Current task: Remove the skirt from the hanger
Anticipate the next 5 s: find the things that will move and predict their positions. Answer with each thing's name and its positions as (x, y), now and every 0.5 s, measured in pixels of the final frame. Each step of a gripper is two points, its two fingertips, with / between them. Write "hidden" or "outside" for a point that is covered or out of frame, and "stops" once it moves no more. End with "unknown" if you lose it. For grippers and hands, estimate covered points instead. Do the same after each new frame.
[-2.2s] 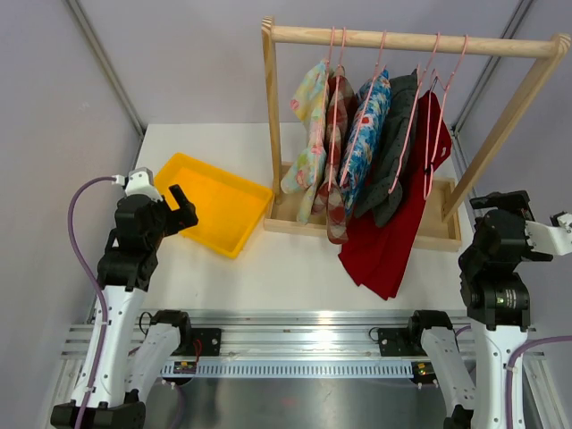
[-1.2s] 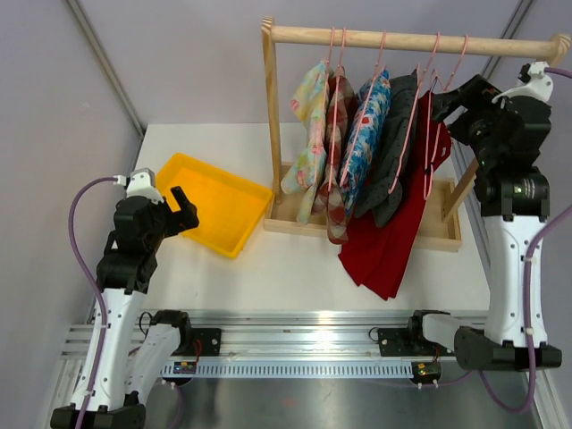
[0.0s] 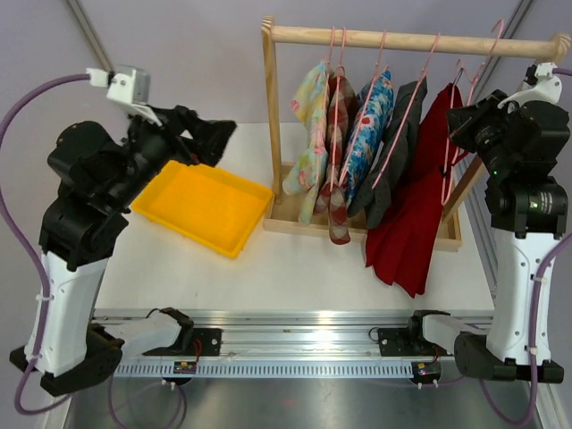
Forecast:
red skirt: (417, 198) (427, 216) (425, 229) (424, 232) (420, 241) (414, 254) (404, 257) (374, 257) (309, 253) (222, 230) (180, 183)
pink wire hanger: (463, 116) (475, 152) (472, 178) (467, 182) (464, 183) (457, 178) (454, 202) (441, 243) (413, 290) (391, 309) (396, 302)
robot's left gripper: (197, 112)/(233, 121) (372, 219)/(396, 260) (418, 251)/(438, 294) (441, 268)/(443, 272) (444, 283)/(444, 283) (437, 308)/(438, 309) (410, 321)/(411, 322) (363, 243)/(363, 244) (285, 201)/(285, 201) (162, 153)/(162, 152) (149, 106)/(149, 106)
robot's right gripper: (451, 112)/(451, 112) (465, 150)/(465, 150) (454, 172)/(454, 172) (457, 178)/(457, 178) (447, 178)/(447, 178) (443, 174)/(443, 174) (446, 175)/(446, 175) (424, 235)/(424, 235) (391, 287)/(391, 287) (383, 316)/(383, 316) (388, 302)/(388, 302)

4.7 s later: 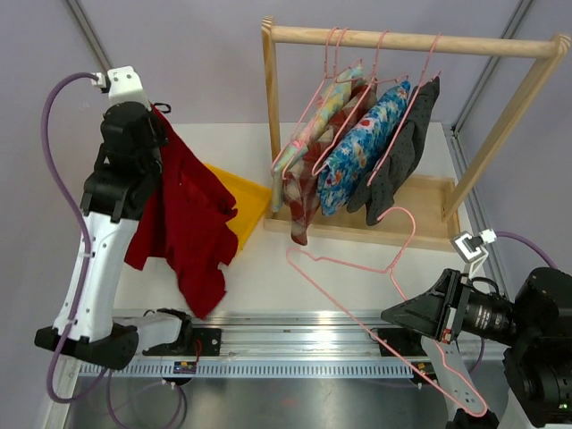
red skirt: (183, 214) (177, 161) (200, 182) (214, 195) stops
pink wire hanger: (388, 309) (402, 297) (444, 246) (475, 179) (470, 117) (483, 121) (464, 180) (419, 206) (416, 207) stops
dark grey dotted skirt: (399, 154) (400, 152) (400, 153) (398, 153) (397, 153) (397, 154) (395, 170) (392, 155) (397, 160) (395, 161) (396, 149)
pink wire hanger: (407, 113) (405, 112) (409, 112) (412, 113) (411, 113) (411, 119) (412, 127) (414, 124) (417, 125) (407, 123) (408, 114)
blue floral skirt: (362, 147) (362, 143) (364, 144) (364, 144) (363, 144) (364, 145) (361, 160) (363, 148) (365, 156) (364, 152) (363, 142)
pink wire hanger: (357, 105) (357, 105) (360, 107) (362, 107) (362, 107) (361, 115) (361, 121) (362, 118) (363, 120) (362, 120) (362, 109)
robot's left gripper: (140, 122)/(141, 122) (159, 75)/(159, 75) (178, 168)/(182, 166) (163, 185)/(194, 173) (179, 230)/(209, 223) stops
robot's right gripper: (384, 312)/(384, 312) (394, 294)/(394, 294) (433, 262)/(433, 262) (458, 170)/(458, 170) (463, 102)/(463, 102) (469, 119)/(469, 119) (462, 119)/(497, 142) (467, 120)/(502, 143) (411, 203)/(438, 221) (403, 208)/(422, 219) (400, 205)/(415, 213)

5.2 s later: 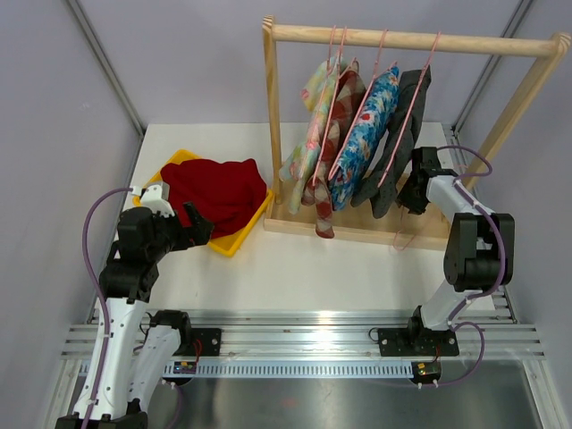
pink wire hanger: (414, 207) (414, 206) (418, 187) (435, 166) (438, 148) (435, 135) (448, 143) (485, 139) (485, 134) (455, 103) (447, 137)
dark grey dotted skirt: (396, 145) (395, 152) (397, 147) (418, 143) (432, 121) (421, 129) (420, 134) (407, 149) (404, 147) (416, 125) (410, 125)
pink wire hanger: (409, 110) (413, 113) (412, 113) (417, 113) (430, 100) (432, 102) (407, 100) (400, 105) (406, 105) stops
blue floral skirt: (363, 139) (363, 147) (366, 139) (366, 141) (382, 134) (388, 138) (372, 136) (374, 143) (372, 143) (381, 127) (376, 125)
pink wire hanger: (362, 105) (362, 109) (365, 107) (367, 109) (386, 106) (390, 105) (379, 104) (380, 104) (382, 104) (396, 105) (397, 105)
wooden clothes rack: (393, 139) (393, 139) (393, 139) (393, 139) (408, 132) stops
robot's right gripper: (402, 207)/(411, 212) (403, 212)/(404, 212) (412, 195)/(412, 195) (442, 186)/(442, 186) (445, 172)/(445, 172) (423, 175)/(423, 175) (438, 155)/(438, 155) (434, 163)/(434, 163) (451, 160)/(451, 160) (427, 127)/(427, 127) (421, 159)/(421, 159)

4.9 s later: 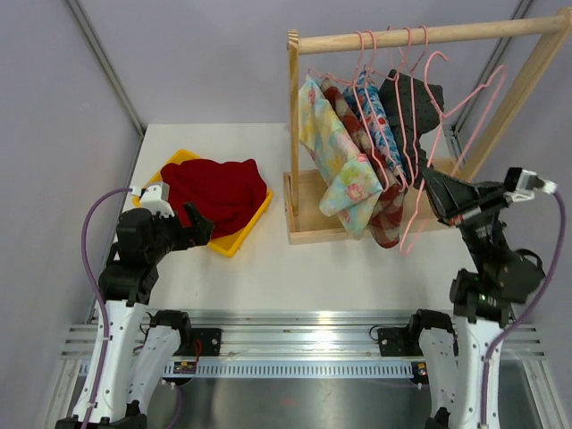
pink wire hanger: (449, 139) (436, 127) (446, 108) (458, 91) (472, 94) (473, 98) (467, 95) (465, 94) (472, 89) (475, 96) (480, 106)
dark grey dotted skirt: (409, 125) (414, 125) (414, 143) (409, 142) (415, 139) (412, 134) (413, 136) (407, 143) (408, 139) (404, 161) (409, 186)
pink wire hanger: (407, 105) (407, 103) (411, 105) (409, 105) (411, 105) (409, 105) (410, 105) (404, 105) (408, 104) (420, 107) (425, 122)
blue floral skirt: (376, 125) (377, 127) (378, 136) (376, 134) (379, 134) (377, 131) (378, 132) (375, 134) (378, 130) (377, 143) (389, 158)
pink wire hanger: (398, 105) (396, 105) (392, 105) (391, 105) (394, 105) (393, 105) (393, 105) (391, 105) (391, 105) (383, 105) (391, 120)
robot's left gripper: (182, 227)/(212, 223) (182, 227)/(212, 222) (182, 226)/(212, 222) (182, 226)/(212, 222) (182, 226)/(212, 222) (182, 226)/(212, 222) (183, 226)/(212, 222) (183, 226)/(213, 222) (183, 226)/(213, 222) (185, 225)/(215, 221) (236, 155)/(270, 167)
robot's right gripper: (426, 167)/(426, 167) (429, 137)/(429, 137) (440, 114)/(440, 114) (449, 102)/(449, 102) (511, 126)/(482, 133) (488, 96)/(485, 116) (427, 111)/(438, 130) (403, 118)/(416, 132) (393, 119)/(397, 123) (404, 122)/(404, 122) (407, 143)/(407, 143)

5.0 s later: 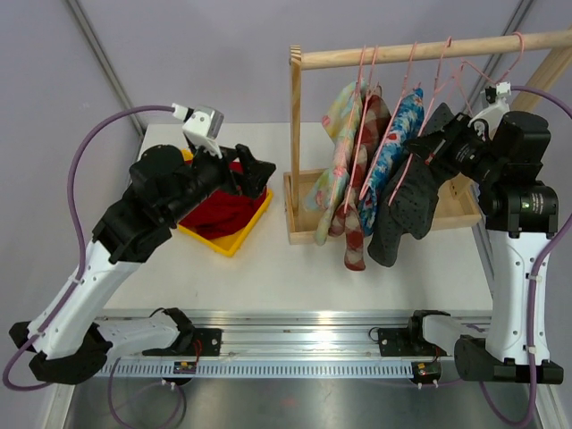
dark grey dotted skirt: (409, 188) (400, 195) (411, 219) (411, 230) (389, 255) (316, 331) (258, 273) (217, 216) (236, 221) (160, 169) (181, 182)
pink wire hanger: (425, 123) (424, 138) (425, 165) (432, 171) (437, 161) (448, 136) (428, 178) (421, 191) (423, 190) stops
blue floral skirt: (390, 159) (377, 156) (393, 150) (386, 159) (388, 153) (392, 155) (390, 150) (392, 149) (385, 145) (393, 150) (386, 148)
robot's left gripper: (240, 152)/(274, 164) (321, 193)/(343, 229) (359, 245)/(368, 289) (390, 302)/(391, 304) (354, 331)/(354, 331) (291, 360)/(291, 360) (248, 263)/(249, 264) (156, 165)/(156, 165) (206, 160)/(206, 160) (147, 107)/(147, 107) (185, 137)/(206, 138)
robot's right gripper: (407, 144)/(407, 144) (405, 158)/(405, 158) (404, 188)/(404, 188) (406, 204)/(406, 204) (410, 196)/(410, 196) (419, 167)/(419, 167) (405, 219)/(405, 219) (401, 211)/(401, 211) (403, 210)/(403, 210) stops

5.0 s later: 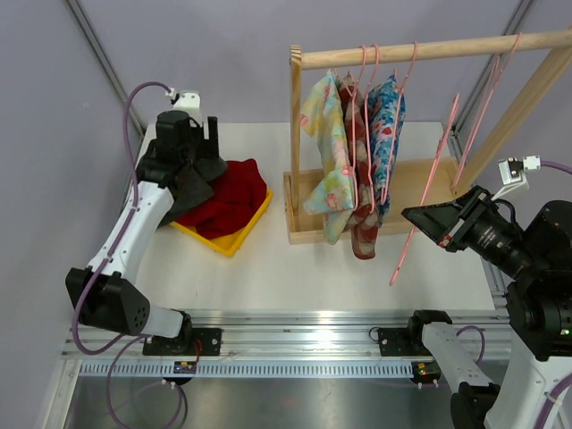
pink wire hanger: (484, 112) (480, 109) (482, 111) (471, 107) (478, 107) (479, 100) (476, 101) (478, 103) (481, 105) (492, 121) (502, 139)
pink wire hanger: (426, 188) (422, 161) (429, 114) (449, 107) (451, 118) (437, 113) (440, 114) (438, 115) (447, 120) (455, 134) (464, 152)
blue floral skirt: (385, 147) (392, 150) (390, 151) (392, 152) (388, 150) (388, 149) (391, 151) (389, 149) (401, 157) (412, 184) (420, 198)
pink wire hanger: (397, 123) (402, 123) (398, 123) (400, 123) (399, 123) (399, 123) (400, 123) (400, 123) (411, 125) (426, 146) (431, 168)
wooden clothes rack: (415, 140) (415, 140) (415, 140) (415, 140) (415, 140) (415, 140) (415, 140) (415, 140) (415, 142) (419, 149) (423, 158)
robot's left gripper: (181, 140)/(210, 141) (166, 171)/(201, 167) (168, 202)/(202, 199) (169, 202)/(203, 199) (169, 202)/(203, 199) (170, 202)/(205, 200) (171, 202)/(205, 200) (171, 202)/(205, 200) (171, 198)/(206, 197) (232, 128)/(272, 143) (310, 174)/(338, 209)
robot's right gripper: (406, 210)/(406, 210) (402, 178)/(402, 178) (409, 126)/(409, 126) (427, 127)/(427, 127) (437, 119)/(452, 140) (448, 124)/(468, 138) (413, 106)/(429, 117) (390, 123)/(400, 129) (400, 127)/(400, 127) (418, 147)/(418, 147) (419, 166)/(419, 166)

